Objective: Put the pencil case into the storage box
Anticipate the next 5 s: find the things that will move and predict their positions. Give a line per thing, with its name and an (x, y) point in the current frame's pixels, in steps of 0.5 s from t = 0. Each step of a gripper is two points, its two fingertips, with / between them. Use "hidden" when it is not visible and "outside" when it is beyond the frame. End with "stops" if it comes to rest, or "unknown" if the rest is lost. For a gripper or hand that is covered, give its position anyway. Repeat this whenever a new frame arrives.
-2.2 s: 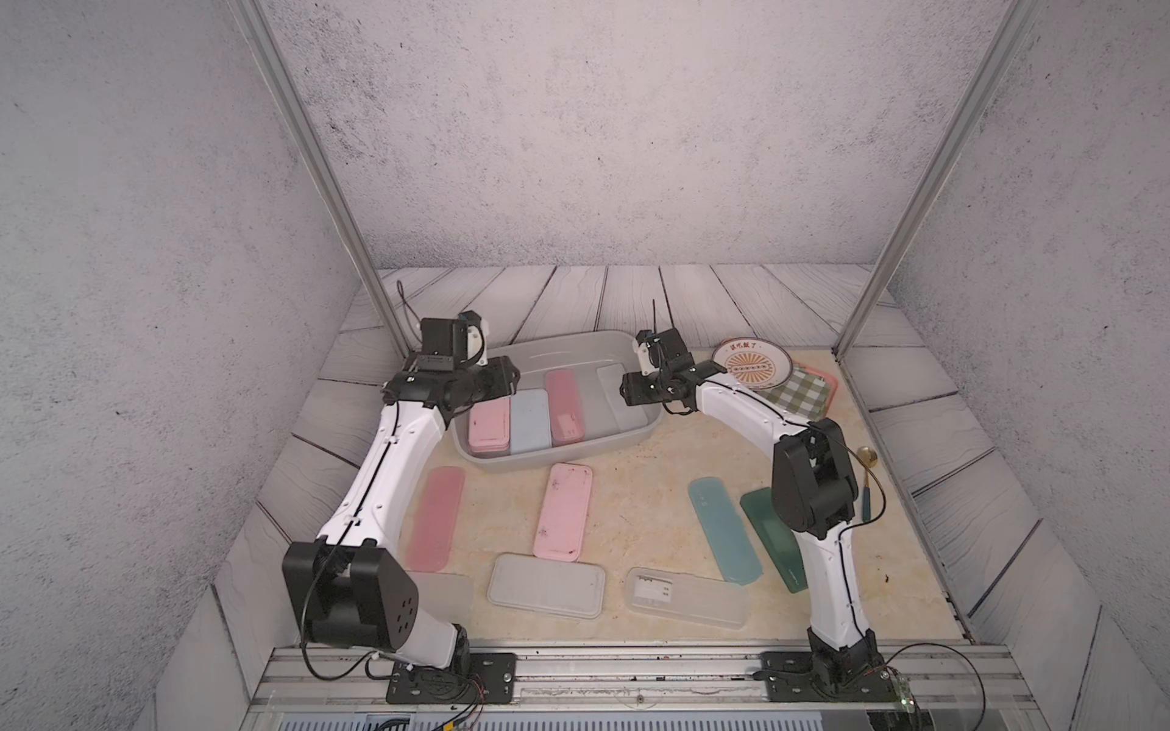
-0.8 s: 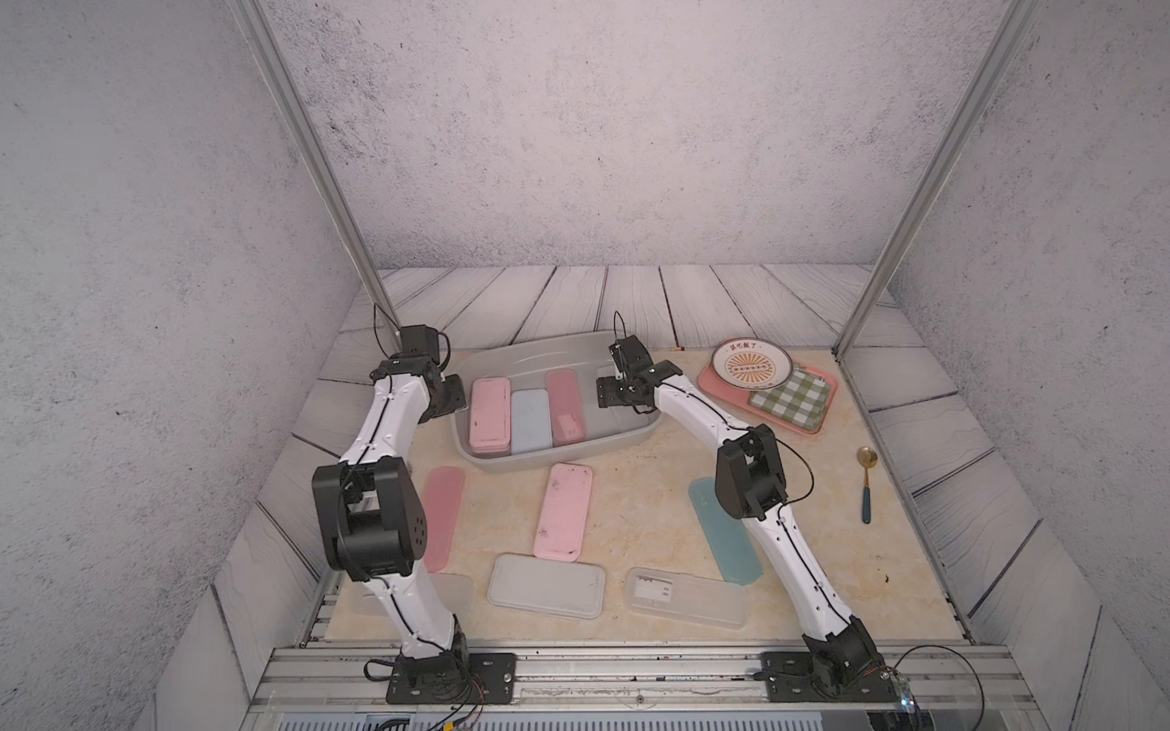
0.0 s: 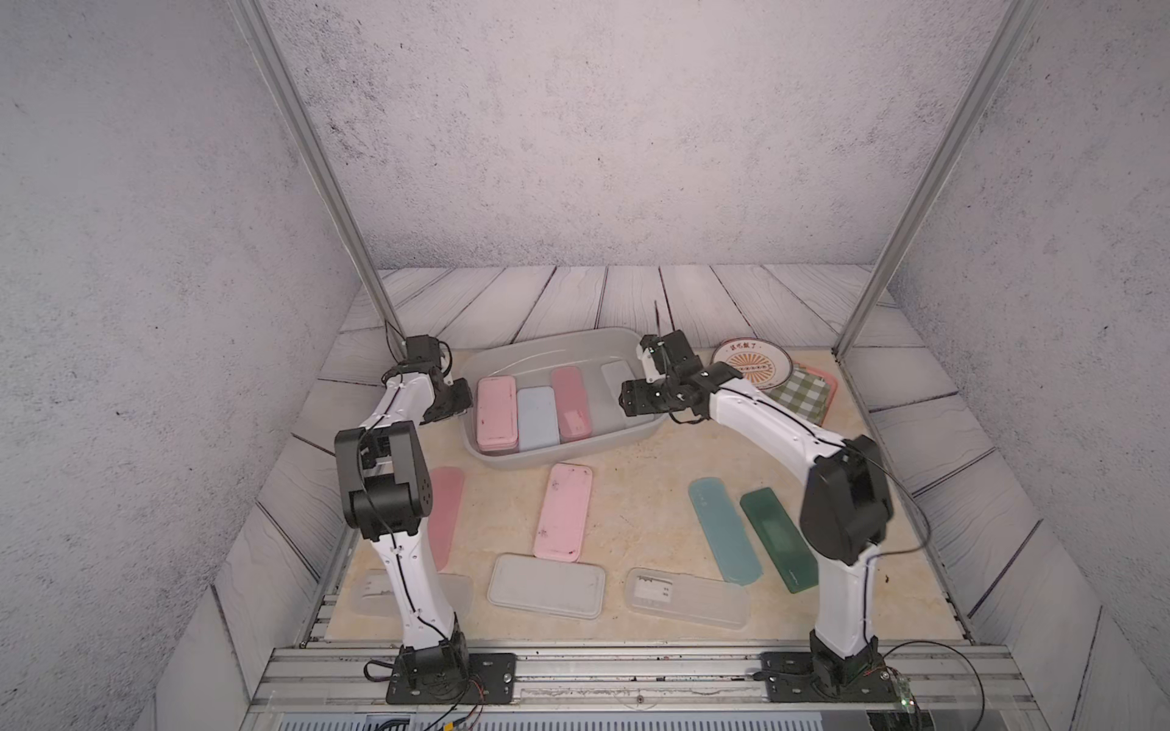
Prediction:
grey storage box: (565, 397) (601, 412) stops
opaque light pink pencil case: (563, 512) (574, 528) (576, 532) (576, 532) (576, 532) (580, 533) (580, 534) (575, 535) (575, 535) (575, 533) (576, 524)
wide frosted grey pencil case: (547, 585) (544, 603) stops
robot's left gripper: (461, 409)/(466, 407) (496, 407)/(500, 406) (486, 407)/(506, 406) (512, 517)/(531, 536) (544, 516)/(563, 519) (551, 540)/(568, 536) (561, 549)/(574, 543) (572, 522)/(584, 518) (547, 540)/(568, 532) (557, 540)/(574, 531) (554, 529)/(569, 521)
robot's right gripper: (621, 401)/(654, 397) (691, 423)/(730, 421) (683, 452)/(714, 469) (622, 525)/(650, 545) (602, 534)/(622, 546) (595, 534)/(613, 545) (592, 531)/(604, 539) (590, 528)/(605, 535) (587, 535)/(614, 550) (574, 534)/(598, 550) (577, 527)/(593, 541)

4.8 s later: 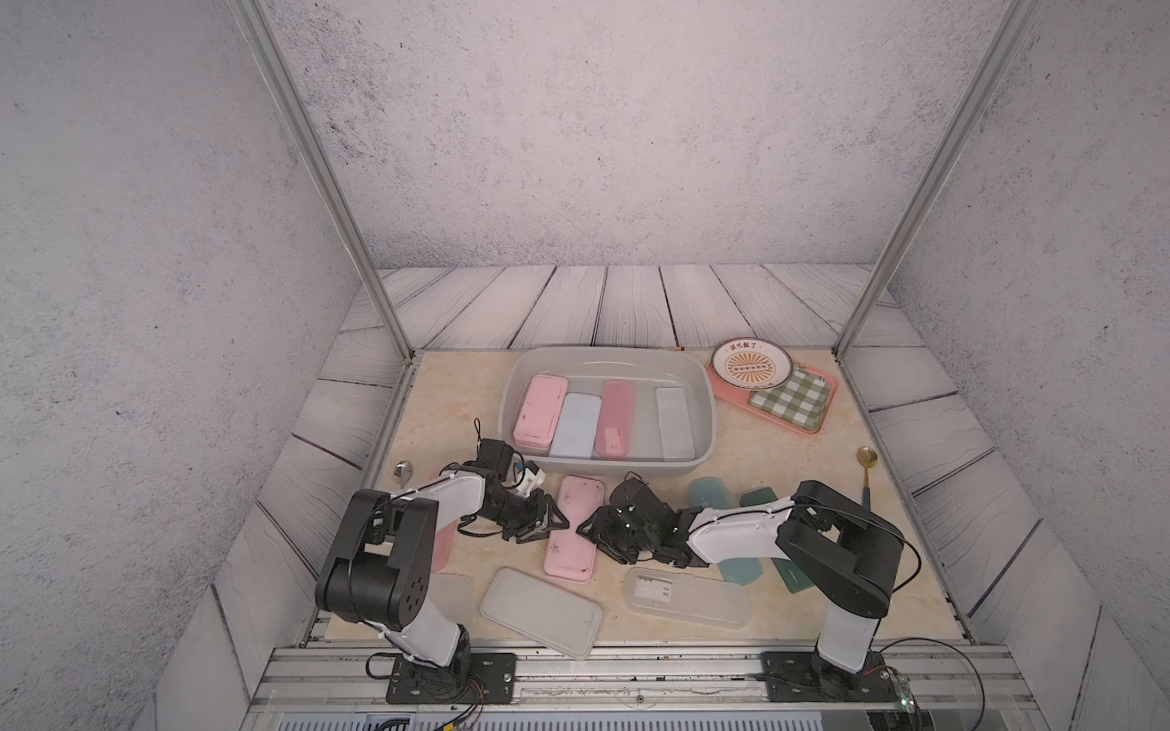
opaque light pink pencil case: (574, 528) (580, 517) (582, 495) (585, 486) (589, 459) (583, 404) (556, 386) (545, 386) (541, 397) stops
robot's left gripper: (555, 534)/(570, 526) (558, 522)/(572, 514) (561, 496)/(574, 486) (562, 481)/(574, 473) (568, 458)/(580, 450) (565, 409)/(576, 401) (541, 392)/(552, 384) (529, 388)/(542, 382) (511, 380)/(544, 374) (468, 370)/(510, 372) (495, 400)/(520, 399)
robot's right gripper: (577, 532)/(593, 545) (582, 522)/(598, 534) (584, 495)/(603, 506) (584, 499)/(603, 509) (588, 468)/(607, 476) (585, 409)/(603, 418) (558, 390)/(573, 399) (545, 388)/(559, 398) (541, 397)/(558, 408) (573, 395)/(598, 398) (716, 370)/(742, 378)

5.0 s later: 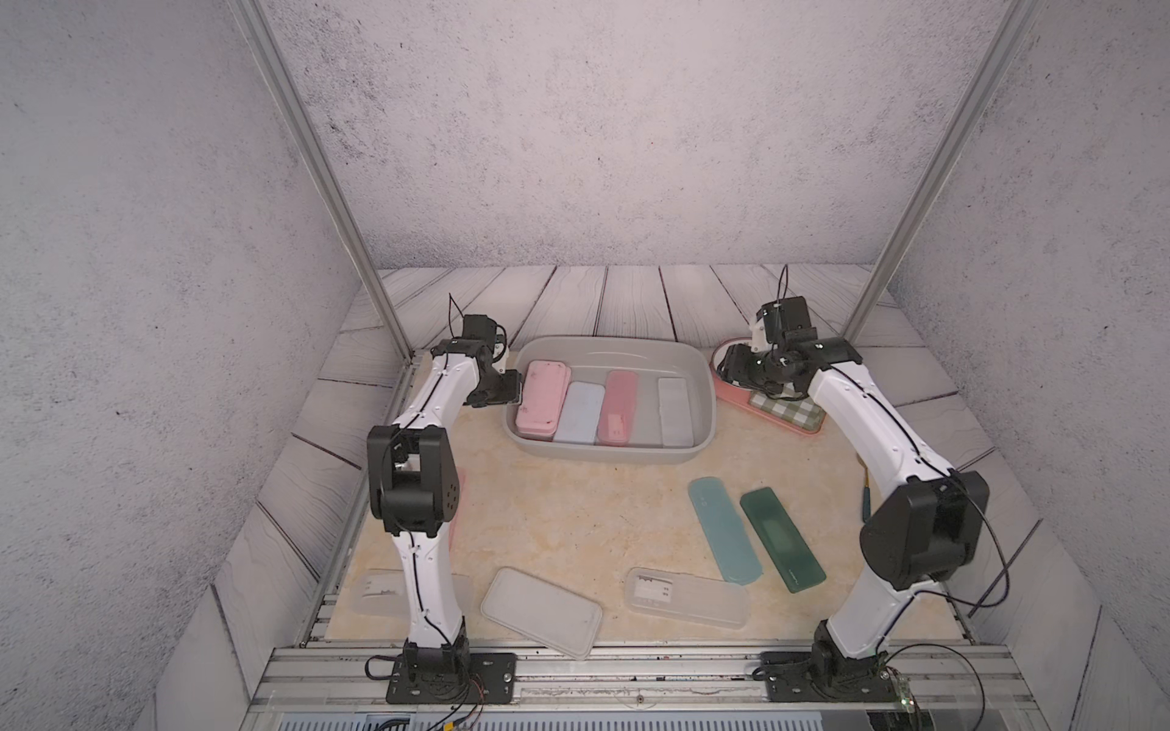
grey storage box: (609, 398) (608, 404) (607, 411) (598, 440) (590, 470) stops
opaque light pink pencil case: (543, 397) (541, 403) (538, 410) (526, 442) (516, 472) stops
teal pencil case: (724, 530) (724, 530) (724, 530) (728, 534) (732, 537) (733, 537) (733, 537) (733, 535) (732, 531) (728, 503) (685, 458)
robot's left gripper: (495, 400)/(520, 399) (499, 387)/(517, 386) (509, 393)/(514, 393) (479, 457)/(484, 457) (467, 478)/(485, 480) (442, 460)/(485, 472) (457, 482)/(498, 493) (452, 482)/(495, 493) (451, 483)/(494, 493) (449, 482)/(492, 492) (438, 478)/(483, 487)
robot's right gripper: (716, 370)/(742, 378) (700, 390)/(721, 395) (707, 405)/(712, 406) (701, 452)/(706, 453) (689, 471)/(708, 474) (705, 523)/(745, 515) (729, 542)/(772, 545) (714, 541)/(757, 544) (715, 542)/(753, 544) (726, 514)/(766, 519) (650, 454)/(688, 457)

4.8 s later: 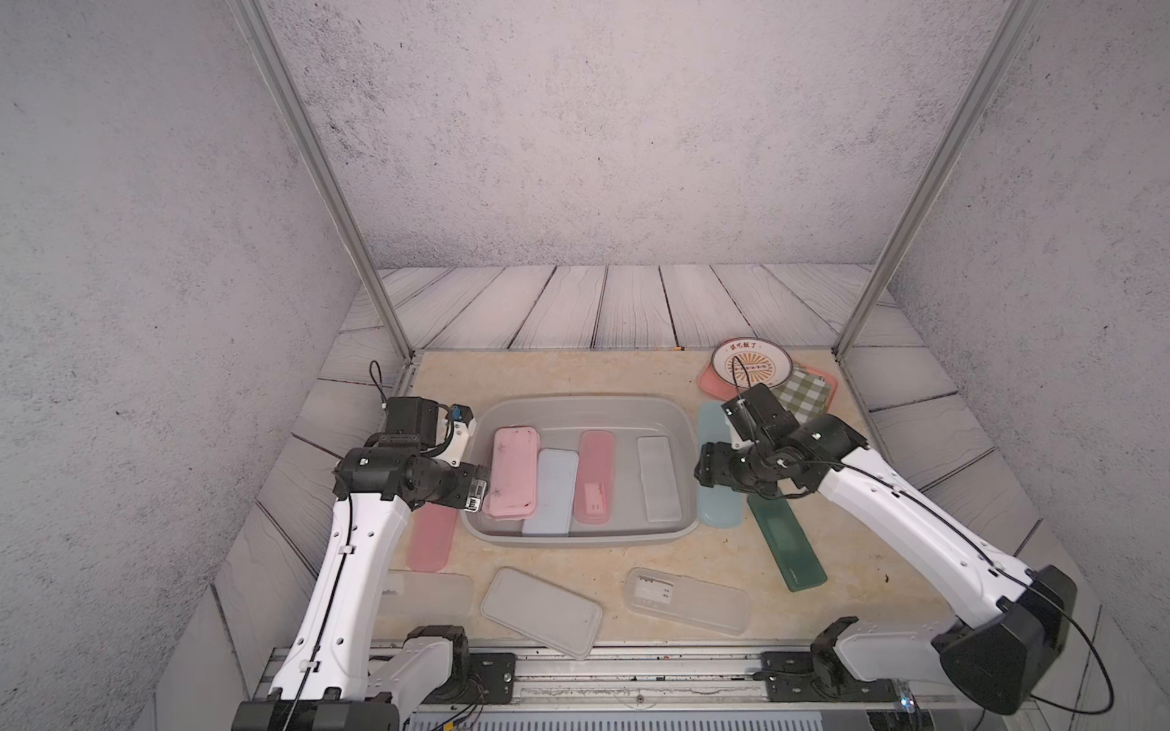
teal pencil case: (718, 464) (634, 450) (628, 460) (627, 467) stops
robot's right gripper: (697, 474)/(736, 481) (616, 459)/(652, 458) (604, 475)/(638, 474) (610, 477)/(644, 476) (616, 478)/(646, 478) (602, 461)/(615, 460) (609, 466)/(617, 465) (607, 462)/(619, 460) (645, 443)/(667, 440) (698, 487)/(742, 482) (782, 508)/(830, 537)

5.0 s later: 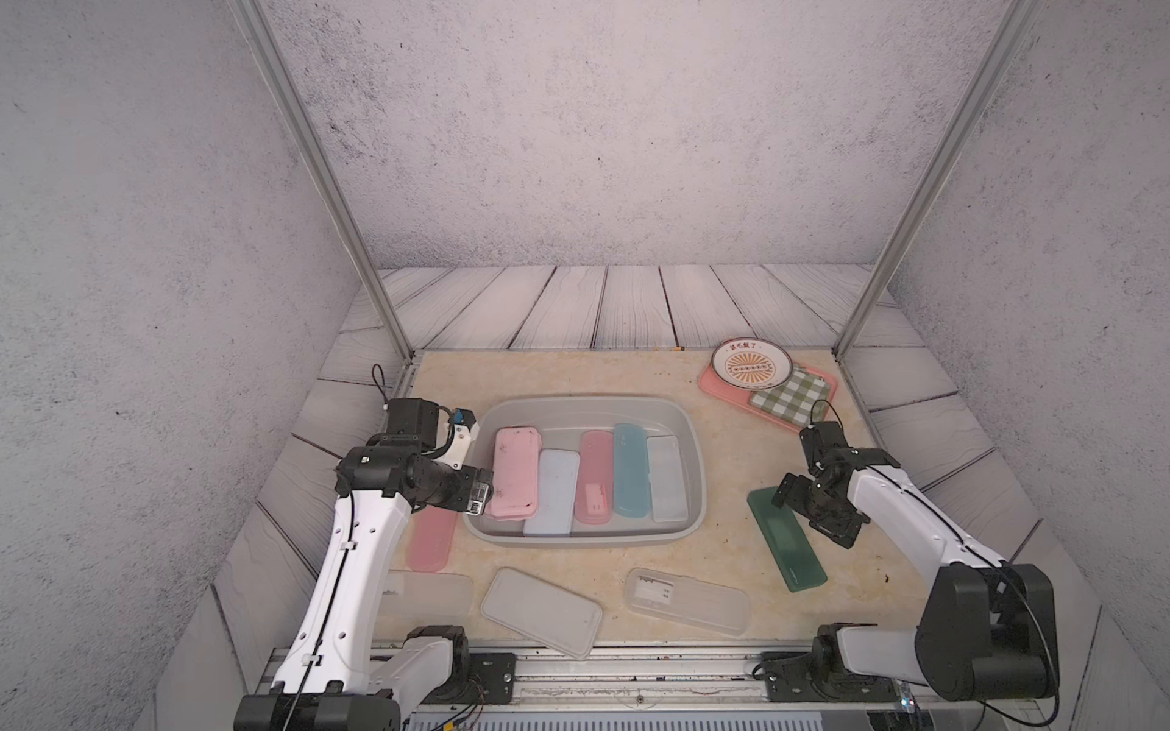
dark green pencil case: (786, 537) (783, 539) (780, 540) (770, 546) (762, 541) (766, 495) (691, 485) (616, 476) (556, 468) stops
robot's left gripper: (447, 485)/(490, 493) (447, 485)/(491, 493) (447, 485)/(491, 493) (447, 485)/(491, 493) (447, 485)/(491, 493) (447, 485)/(490, 493) (422, 477)/(470, 486) (395, 489)/(445, 495) (390, 500)/(440, 505) (404, 506)/(448, 505) (403, 534)/(449, 534)
robot's right gripper: (782, 508)/(830, 537) (746, 504)/(787, 533) (768, 512)/(812, 541) (746, 542)/(790, 569) (745, 547)/(781, 560) (745, 504)/(784, 515) (592, 465)/(627, 469) (544, 473)/(577, 477) (534, 477)/(579, 479) (547, 473)/(590, 472) (583, 441)/(620, 444)

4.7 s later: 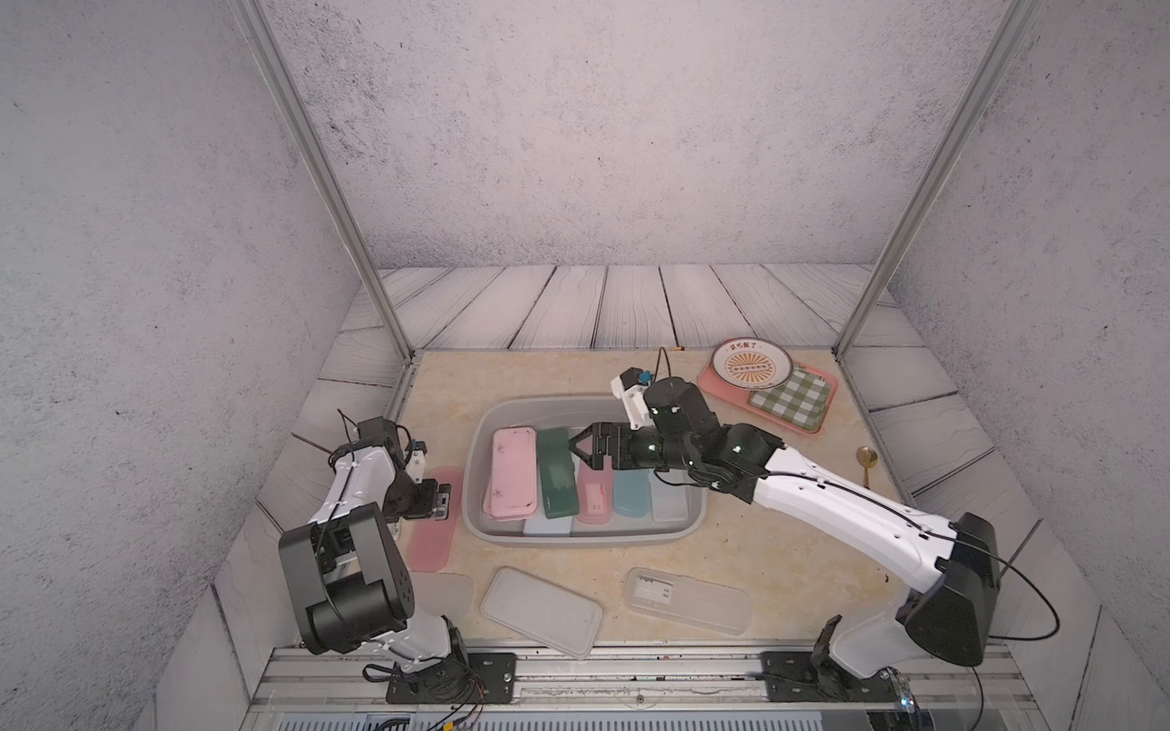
translucent rose pencil case: (435, 517) (426, 499) (417, 481) (408, 462) (515, 445) (592, 454) (610, 464) (597, 473) stops
robot's left gripper: (399, 520)/(446, 516) (407, 530)/(451, 532) (412, 525)/(447, 528) (387, 473)/(431, 475) (497, 456)/(537, 454) (583, 461)/(621, 460) (593, 478)/(628, 479) (578, 484)/(613, 485) (574, 484)/(620, 484) (533, 411)/(580, 438) (377, 550)/(401, 598)
robot's right gripper: (570, 445)/(610, 445) (579, 432)/(614, 438) (577, 424)/(608, 436) (621, 401)/(651, 407) (696, 419)/(730, 425) (706, 432)/(736, 440) (695, 437)/(724, 444) (698, 440)/(726, 447) (704, 443)/(733, 451) (707, 443)/(737, 450) (677, 432)/(708, 435)

